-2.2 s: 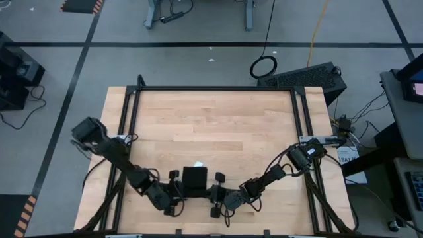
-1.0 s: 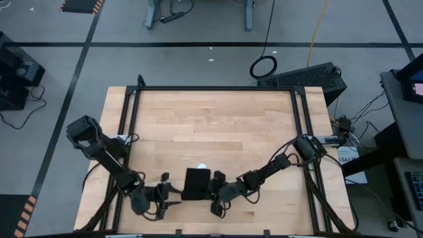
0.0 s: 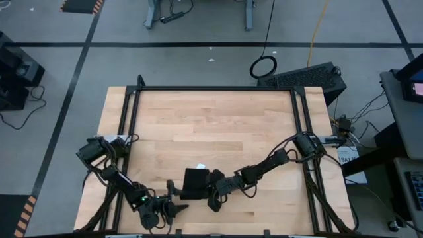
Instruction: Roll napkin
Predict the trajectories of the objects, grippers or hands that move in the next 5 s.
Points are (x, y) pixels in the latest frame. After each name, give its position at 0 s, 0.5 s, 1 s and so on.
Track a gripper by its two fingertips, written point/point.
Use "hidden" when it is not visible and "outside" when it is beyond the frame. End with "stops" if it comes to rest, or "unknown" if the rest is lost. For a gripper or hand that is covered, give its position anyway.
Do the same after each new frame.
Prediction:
black cloth napkin: (196, 184) (197, 184) (200, 184) (202, 183) (203, 182) (204, 182) (205, 182) (205, 181) (203, 181) (200, 182) (200, 182)
robot's left gripper: (189, 194)/(189, 206) (191, 190)/(190, 201) (192, 192)/(192, 194) (194, 192)/(194, 195) (197, 192)/(197, 194) (198, 192)/(198, 194) (200, 190)/(200, 192) (200, 187)/(199, 197) (198, 186)/(195, 199) (197, 185)/(196, 197) (198, 184)/(197, 195)
robot's right gripper: (202, 196)/(202, 195) (202, 197)/(202, 196) (204, 200)/(205, 195) (215, 199)/(215, 184) (212, 206)/(213, 192) (206, 202)/(207, 188) (207, 196)/(209, 183) (208, 192)/(210, 185) (207, 191)/(208, 186) (205, 192)/(206, 188) (205, 194)/(206, 190)

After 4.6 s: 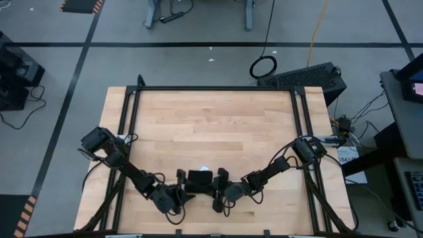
robot's left gripper: (197, 185)/(196, 196) (198, 184)/(197, 195) (198, 189)/(198, 191) (201, 190)/(201, 193) (204, 190)/(204, 193) (204, 189)/(204, 191) (204, 190)/(204, 192) (203, 190)/(203, 193) (202, 190)/(201, 200) (196, 192)/(194, 204) (195, 189)/(194, 201)
robot's right gripper: (205, 192)/(206, 188) (205, 194)/(206, 190) (206, 195)/(206, 190) (214, 199)/(214, 184) (211, 205)/(211, 192) (211, 199)/(212, 189) (210, 196)/(211, 183) (209, 190)/(210, 185) (209, 191)/(209, 188) stops

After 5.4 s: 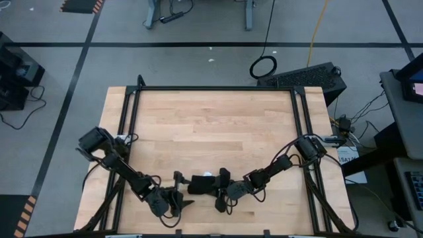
robot's left gripper: (196, 184)/(194, 202) (198, 183)/(197, 193) (198, 191)/(198, 193) (201, 190)/(201, 192) (201, 192)/(201, 195) (201, 194)/(201, 196) (200, 194)/(200, 196) (200, 192)/(200, 198) (197, 189)/(197, 203) (199, 187)/(199, 203) (202, 190)/(202, 195)
robot's right gripper: (207, 193)/(208, 190) (207, 192)/(208, 190) (208, 196)/(209, 188) (215, 199)/(215, 181) (223, 210)/(222, 193) (211, 202)/(212, 185) (210, 197)/(210, 186) (210, 193)/(210, 191) stops

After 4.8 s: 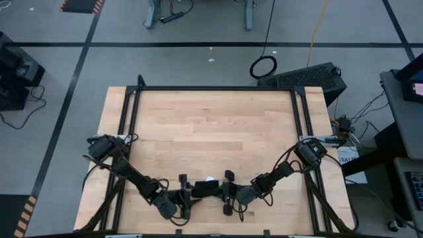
robot's left gripper: (202, 189)/(202, 200) (203, 193)/(203, 195) (207, 193)/(207, 195) (208, 193)/(209, 195) (207, 197)/(207, 199) (207, 196)/(207, 199) (203, 188)/(202, 198) (196, 191)/(195, 202) (204, 189)/(202, 200) (205, 185)/(205, 193) (206, 191)/(206, 193)
robot's right gripper: (210, 193)/(210, 191) (212, 197)/(213, 190) (222, 203)/(220, 189) (221, 206)/(219, 192) (217, 199)/(217, 189) (217, 196)/(216, 193) (215, 193)/(215, 192) (214, 194)/(214, 193) (214, 195)/(214, 194) (214, 196)/(214, 194) (218, 198)/(218, 188)

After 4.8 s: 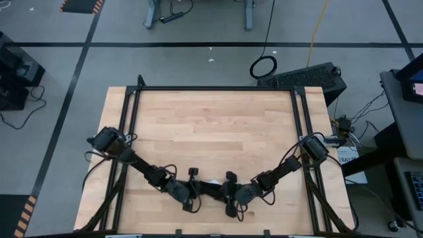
robot's right gripper: (215, 198)/(215, 194) (225, 200)/(224, 185) (218, 200)/(220, 188) (216, 191)/(217, 189) (213, 189)/(213, 189) stops

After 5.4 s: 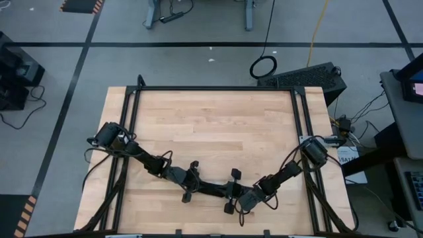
robot's left gripper: (207, 188)/(207, 189) (208, 185)/(207, 186) (205, 190)/(205, 191) (203, 194)/(202, 197) (198, 185)/(195, 200) (202, 185)/(200, 193) (203, 185)/(202, 193) (201, 185)/(201, 193) (202, 190)/(202, 191) (201, 187)/(202, 188) (199, 187)/(199, 188)
robot's right gripper: (215, 187)/(215, 187) (213, 186)/(213, 186) (213, 193)/(213, 193) (217, 199)/(217, 199) (224, 207)/(224, 196) (218, 195)/(220, 187) (219, 189)/(219, 188) (218, 189)/(218, 189) (217, 192)/(217, 189) (223, 201)/(222, 188) (214, 194)/(215, 183)

